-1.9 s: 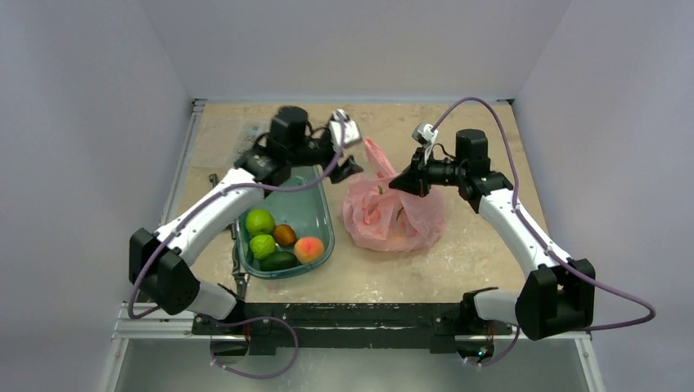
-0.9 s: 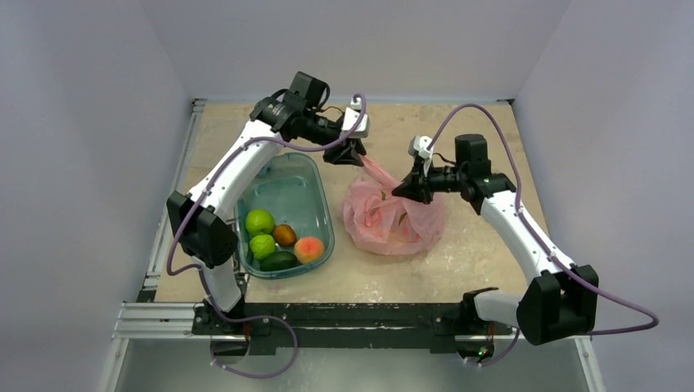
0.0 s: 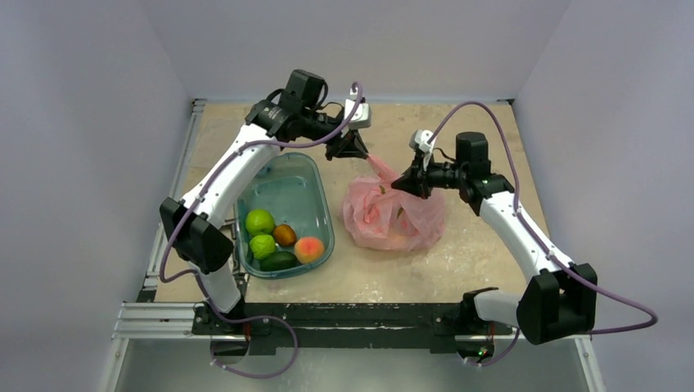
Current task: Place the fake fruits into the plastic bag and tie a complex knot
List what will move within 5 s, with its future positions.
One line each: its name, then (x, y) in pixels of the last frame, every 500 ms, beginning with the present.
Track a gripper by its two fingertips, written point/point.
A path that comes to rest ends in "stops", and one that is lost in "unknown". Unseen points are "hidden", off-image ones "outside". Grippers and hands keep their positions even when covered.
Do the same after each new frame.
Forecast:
pink plastic bag with fruit: (393, 213) (396, 218) (402, 217) (404, 217) (407, 213) (406, 215) (390, 220) (383, 223) stops
robot's left gripper: (369, 156)/(369, 156) (386, 218)/(386, 218) (383, 184)/(383, 184) (391, 195)/(391, 195) (396, 185)/(396, 185) (396, 188)/(396, 188) (407, 197)/(407, 197) (406, 199)/(406, 199) (407, 201)/(407, 201) stops
robot's right gripper: (392, 185)/(392, 185) (393, 184)/(393, 184) (396, 194)/(396, 194) (396, 192)/(396, 192) (408, 161)/(422, 150) (412, 191)/(423, 186) (377, 213)/(384, 211) (400, 195)/(409, 191) (403, 196)/(406, 195) (402, 199)/(408, 195) (418, 203)/(420, 201)

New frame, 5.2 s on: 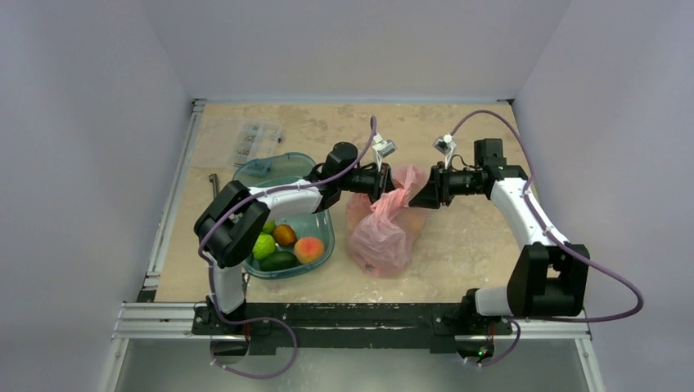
robot's left gripper: (409, 205)/(409, 205) (408, 205)/(408, 205) (382, 190)/(388, 195) (352, 185)/(360, 201) (363, 190)/(370, 208) (374, 190)/(376, 194) (359, 183)/(359, 183) (350, 195)/(350, 195) (350, 195)/(354, 199) (352, 190)/(357, 204) (355, 195)/(355, 195)
robot's right gripper: (409, 204)/(411, 201) (402, 200)/(402, 200) (409, 201)/(409, 201) (401, 198)/(401, 198) (399, 196)/(399, 196) (399, 198)/(399, 198) (409, 196)/(409, 196) (421, 202)/(421, 202) (417, 211)/(424, 194) (407, 210)/(412, 199) (413, 200)/(413, 200)

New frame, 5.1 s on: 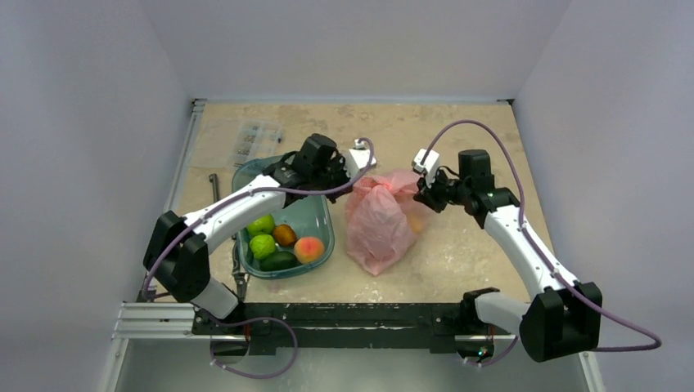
pink plastic bag with fruit: (383, 219) (386, 203) (386, 204) (407, 206) (419, 209) (419, 212) (413, 211) (403, 200) (398, 199) (391, 194) (384, 192)
robot's left gripper: (350, 188)/(350, 188) (330, 181)/(330, 181) (324, 184)/(324, 184) (317, 181)/(317, 181) (314, 168)/(323, 180) (382, 196)/(383, 217) (366, 195)/(366, 195) (353, 186)/(353, 186) (346, 163)/(346, 163) (345, 170)/(345, 170) (370, 162)/(370, 162)
robot's right gripper: (415, 196)/(415, 196) (439, 190)/(439, 190) (447, 196)/(447, 196) (452, 210)/(452, 210) (479, 198)/(479, 198) (473, 210)/(473, 210) (470, 214)/(470, 214) (460, 210)/(460, 210) (464, 186)/(464, 186) (459, 174)/(459, 174) (400, 164)/(400, 164)

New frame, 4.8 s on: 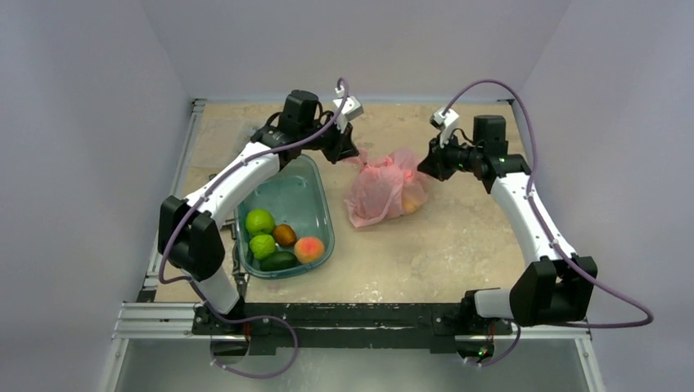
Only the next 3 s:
robot's left gripper: (359, 153)/(359, 153) (382, 176)/(382, 176) (366, 157)/(366, 158) (328, 157)/(328, 157) (326, 167)/(328, 168) (311, 114)/(332, 130) (223, 100)/(252, 99)
robot's right gripper: (419, 167)/(419, 167) (387, 171)/(387, 171) (396, 156)/(397, 155) (446, 165)/(446, 165) (445, 180)/(449, 178) (442, 131)/(465, 117) (475, 108)/(499, 110)

